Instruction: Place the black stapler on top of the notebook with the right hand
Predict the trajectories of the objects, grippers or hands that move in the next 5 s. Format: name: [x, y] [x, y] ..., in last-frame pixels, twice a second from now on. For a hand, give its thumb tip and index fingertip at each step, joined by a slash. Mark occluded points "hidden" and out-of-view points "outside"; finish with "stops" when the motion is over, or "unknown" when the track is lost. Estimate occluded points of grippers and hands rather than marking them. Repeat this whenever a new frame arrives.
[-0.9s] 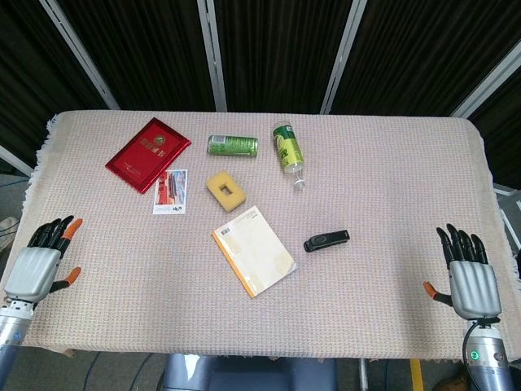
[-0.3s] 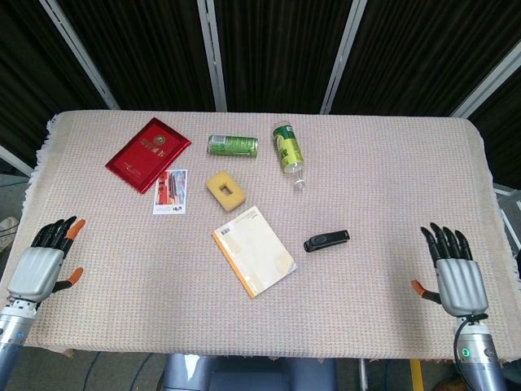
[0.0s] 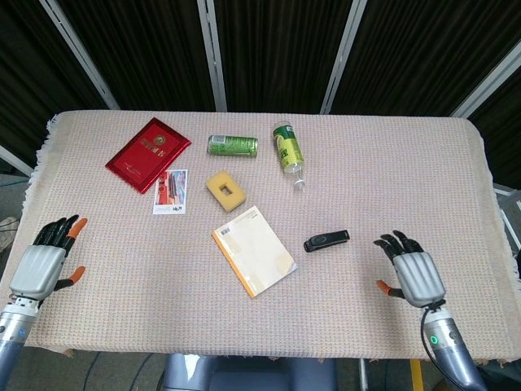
black stapler: [326, 241] [326, 241] [326, 241] [326, 241] [327, 244] [324, 247] [309, 251] [272, 262] [261, 267] stops
right hand: [378, 282]/[374, 242] [353, 271]/[345, 235] [339, 263]/[329, 231] [331, 258]/[322, 229] [330, 257]/[322, 231] [326, 258]/[318, 234] [312, 262]/[302, 236] [274, 273]/[265, 248] [262, 277]/[253, 253] [260, 276]/[250, 250] [263, 274]/[249, 239]

